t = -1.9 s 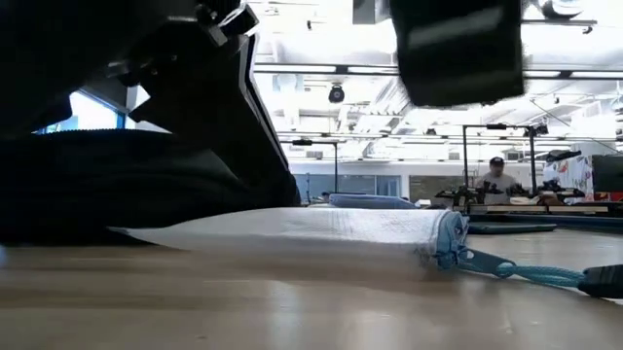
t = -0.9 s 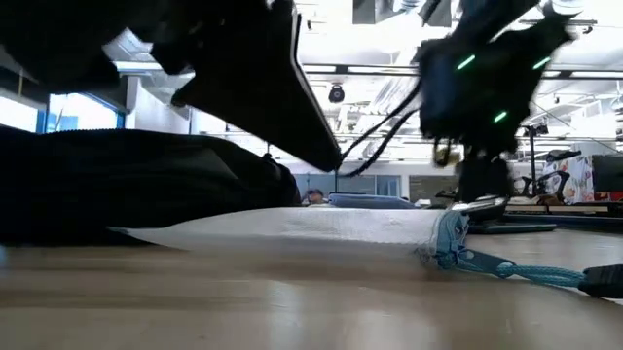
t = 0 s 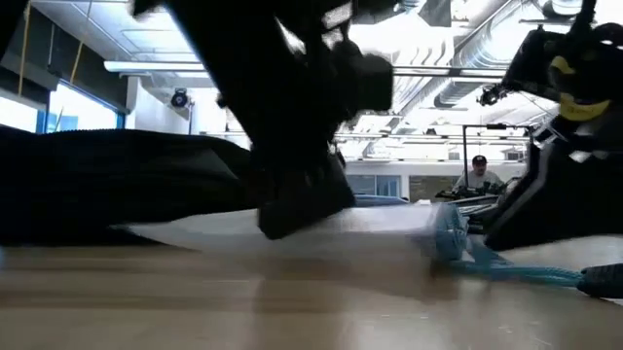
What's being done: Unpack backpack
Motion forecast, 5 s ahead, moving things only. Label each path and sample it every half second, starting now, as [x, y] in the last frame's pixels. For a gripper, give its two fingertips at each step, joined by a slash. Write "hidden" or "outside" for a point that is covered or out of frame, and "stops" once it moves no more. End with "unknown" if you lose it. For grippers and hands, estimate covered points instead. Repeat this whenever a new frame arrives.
white mesh pouch with blue zipper: [319, 234] [341, 232] [355, 224] [350, 220] [346, 223] [458, 180] [365, 222] [394, 224] [416, 228] [394, 230] [382, 230]
pink USB charger: hidden hidden hidden hidden hidden hidden hidden [559, 165] [597, 184] [569, 231] [568, 237]
light gray charger block: hidden hidden hidden hidden hidden [446, 238] hidden hidden hidden hidden [378, 253]
box of playing cards: hidden hidden hidden hidden hidden hidden hidden hidden [477, 253] [435, 250] [413, 249]
robot's left gripper: [339, 198]/[340, 203] [353, 228]/[353, 228] [343, 238]/[343, 238] [343, 234]/[343, 234] [295, 222]/[295, 222] [237, 215]/[237, 215] [175, 169]/[175, 169] [247, 235]/[247, 235] [222, 250]/[222, 250] [209, 249]/[209, 249] [198, 245]/[198, 245]
robot's right gripper: [477, 243]/[479, 228] [460, 231]/[468, 212] [444, 248]/[460, 234] [413, 245]/[424, 235] [503, 251]/[490, 245] [531, 90]/[510, 110] [469, 199]/[458, 205] outside/[587, 226] outside/[609, 174] [588, 293]/[524, 276] outside/[569, 287]

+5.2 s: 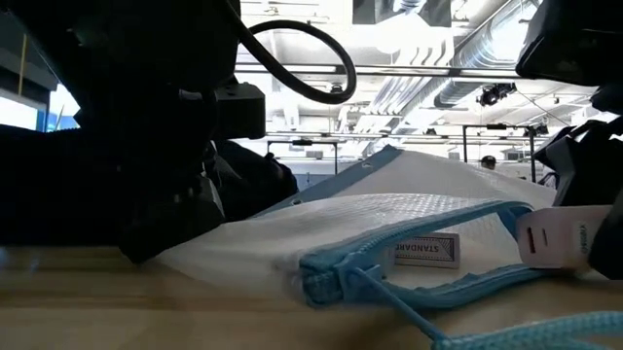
white mesh pouch with blue zipper: [380, 228] [381, 229] [374, 235] [361, 245] [358, 247] [357, 248] [356, 252] [348, 253] [314, 251] [318, 241] [341, 227]
pink USB charger: [569, 237] [579, 238] hidden hidden hidden hidden [432, 197] hidden hidden hidden hidden
box of playing cards: [409, 249] [407, 249] [401, 248] [391, 245] [389, 245] [389, 245] hidden hidden [368, 245] [376, 244] hidden
robot's left gripper: [198, 245]/[198, 245] [197, 245]/[197, 245] [193, 245]/[193, 245] [194, 245]/[194, 245] [194, 245]/[194, 245] [193, 244]/[193, 244] [192, 243]/[192, 243] [191, 243]/[191, 243] [206, 192]/[206, 192] [258, 229]/[258, 229] [273, 237]/[273, 237]
robot's right gripper: outside/[575, 290] outside/[582, 298] outside/[595, 178] outside outside [534, 184]/[517, 173] [410, 201]/[425, 196] [403, 184]/[420, 173] outside/[541, 181] [417, 232]/[418, 215] [338, 215]/[356, 201]

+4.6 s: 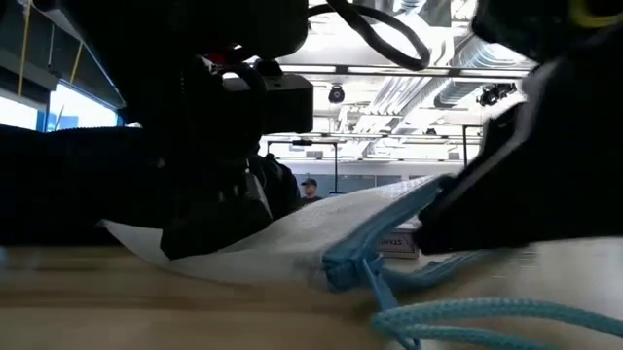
white mesh pouch with blue zipper: [321, 239] [346, 225] [355, 217] [347, 223] [333, 231] [332, 231] [349, 227] [339, 227] [341, 233] [333, 243] [324, 254]
light gray charger block: hidden hidden hidden hidden hidden hidden [409, 243] hidden [568, 219] hidden hidden
robot's left gripper: [258, 235]/[258, 235] [281, 236]/[281, 236] [278, 237]/[278, 237] [259, 236]/[259, 236] [258, 237]/[258, 237] [259, 237]/[259, 237] [257, 237]/[257, 237] [255, 237]/[255, 237] [244, 235]/[244, 235] [236, 238]/[236, 238] [236, 239]/[236, 239]
robot's right gripper: [407, 240]/[414, 219] [324, 212]/[345, 200] [345, 255]/[357, 238] [383, 228]/[383, 228] [402, 269]/[395, 249] [442, 241]/[417, 220] [393, 215]/[391, 194] [358, 273]/[353, 245] [611, 273]/[569, 265] [445, 194]/[445, 188] [369, 214]/[386, 210]

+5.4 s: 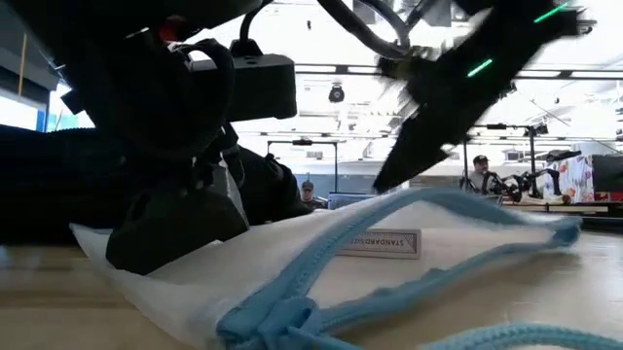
white mesh pouch with blue zipper: [316, 262] [302, 280] [258, 274] [282, 258] [291, 242] [297, 226] [297, 225] [297, 224] [300, 235] [302, 246] [302, 253]
robot's left gripper: [234, 239]/[234, 239] [262, 199]/[262, 199] [259, 230]/[259, 230] [277, 233]/[277, 233] [290, 233]/[290, 233] [289, 234]/[289, 234] [286, 240]/[286, 240] [285, 243]/[285, 243] [283, 245]/[283, 245] stops
robot's right gripper: [376, 185]/[385, 180] outside/[558, 238] [497, 263]/[459, 247] [426, 199]/[413, 188] [346, 241]/[348, 227] [322, 220]/[330, 209] [351, 206]/[370, 186] [349, 261]/[369, 230] [360, 217]/[377, 202] [392, 271]/[404, 250] [406, 224]/[409, 210]

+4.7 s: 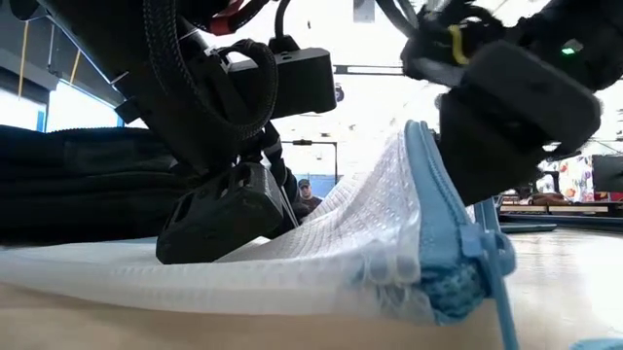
white mesh pouch with blue zipper: [302, 248] [302, 257] [296, 259] [261, 270] [214, 274] stops
black calculator: hidden hidden hidden [472, 209] [472, 209] [472, 209] [472, 209] [472, 209] [469, 209] [456, 204] [458, 179]
box of playing cards: hidden hidden hidden [527, 191] [356, 153] [342, 177] [329, 201] [323, 211] stops
thin dark teal notebook: [504, 228] [504, 228] [504, 228] [504, 228] [504, 228] [504, 228] [504, 228] [504, 228] [502, 228] [491, 228] [486, 228]
robot's left gripper: [281, 247]/[281, 247] [278, 247]/[278, 247] [270, 247]/[270, 247] [247, 224]/[247, 224] [221, 63]/[221, 63] [219, 77]/[219, 77] [213, 89]/[213, 89] [210, 96]/[210, 96] stops
robot's right gripper: [397, 231]/[404, 217] [404, 273]/[407, 249] [431, 275]/[423, 254] outside/[597, 149] [341, 165]/[362, 165] [317, 170]/[346, 177] [409, 138]/[431, 137] [465, 182]/[494, 179] [473, 211]/[499, 213] [472, 209]/[478, 210] [487, 154]/[487, 154]

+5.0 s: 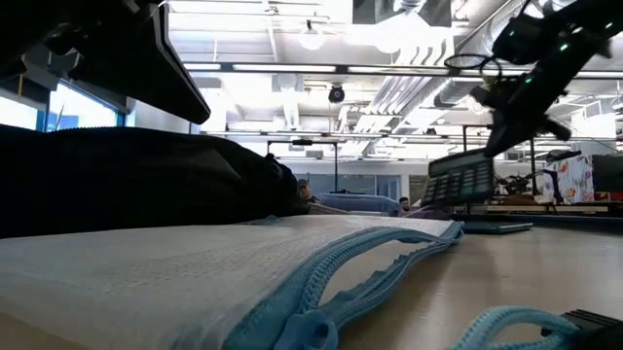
white mesh pouch with blue zipper: [214, 274] [214, 274] [214, 274] [210, 274] [199, 273] [189, 270] [187, 270] [185, 270] [181, 269] stops
black calculator: [458, 179] [520, 188] [549, 174] [561, 178] [571, 210] [572, 227] [566, 232] [561, 237] [551, 230] [540, 219] [563, 216]
robot's left gripper: [211, 99]/[211, 99] [212, 101]/[212, 101] [238, 87]/[238, 88] [448, 121]/[470, 127] [354, 199]/[359, 233] [310, 219]/[309, 234] [303, 220]/[301, 234] [303, 220]/[301, 233] [286, 214]/[275, 228] [315, 99]/[302, 92] [310, 216]/[304, 247]
robot's right gripper: [487, 154]/[487, 154] [548, 160]/[548, 160] [560, 158]/[560, 158] [570, 161]/[570, 161] [621, 180]/[621, 180] [605, 216]/[592, 232] [590, 203]/[572, 241] [580, 196]/[550, 238] [534, 216]/[528, 227] [535, 179]/[532, 185] [588, 172]/[584, 177]

